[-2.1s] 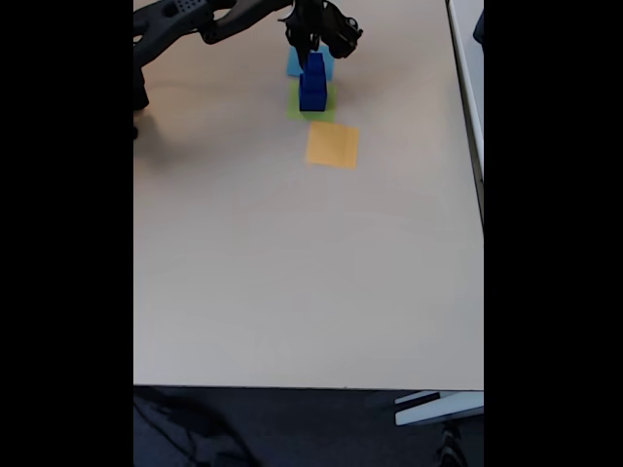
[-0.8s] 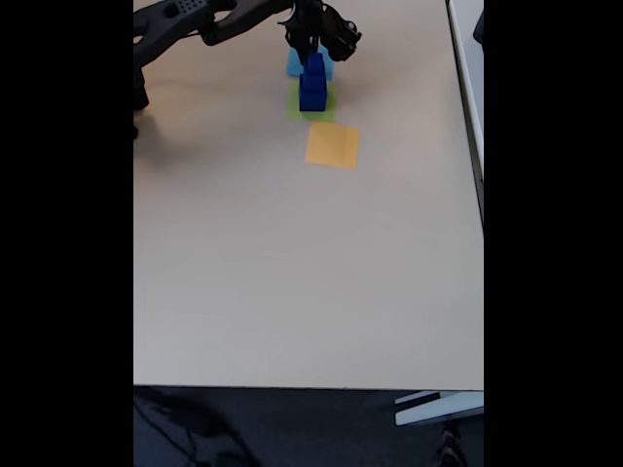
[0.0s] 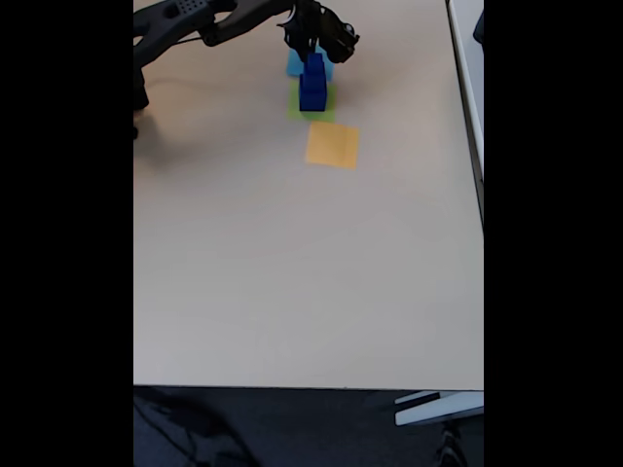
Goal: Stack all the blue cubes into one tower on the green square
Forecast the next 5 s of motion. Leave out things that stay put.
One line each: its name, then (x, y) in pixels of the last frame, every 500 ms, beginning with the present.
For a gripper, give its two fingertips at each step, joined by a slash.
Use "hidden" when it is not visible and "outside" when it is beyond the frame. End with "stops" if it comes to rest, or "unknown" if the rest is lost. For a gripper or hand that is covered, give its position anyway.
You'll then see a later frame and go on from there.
gripper: (314, 61)/(313, 63) (308, 53)/(308, 55) (309, 31)/(309, 34) (315, 35)/(316, 38) (319, 49)/(319, 52) (319, 50)/(319, 52) (319, 50)/(319, 52) (318, 54)/(318, 57) stops

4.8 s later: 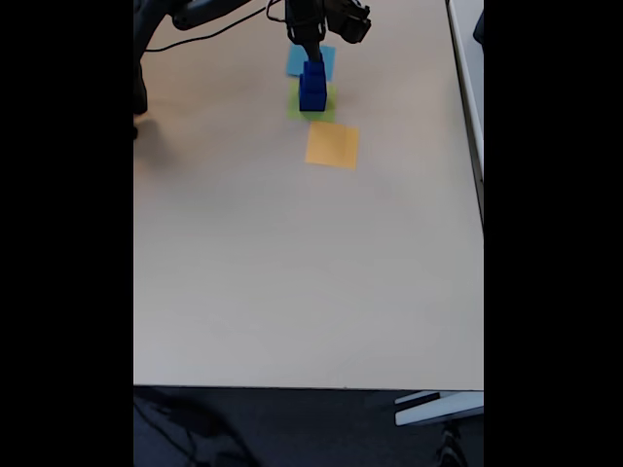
gripper: (319, 56)/(319, 58) (319, 55)/(319, 58) (318, 55)/(318, 59) (318, 53)/(318, 63) (319, 47)/(321, 61) (286, 6)/(287, 11) (258, 22)/(258, 25) (264, 24)/(266, 28) (260, 35)/(260, 35) (241, 52)/(241, 52) (230, 81)/(230, 81)

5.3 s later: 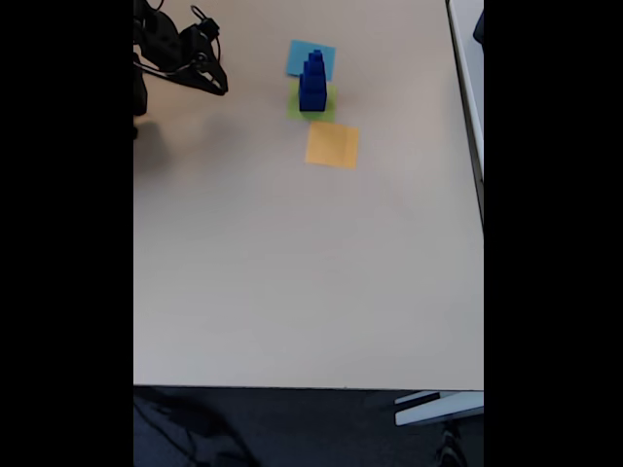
gripper: (224, 94)/(224, 94) (226, 107)/(226, 107) stops

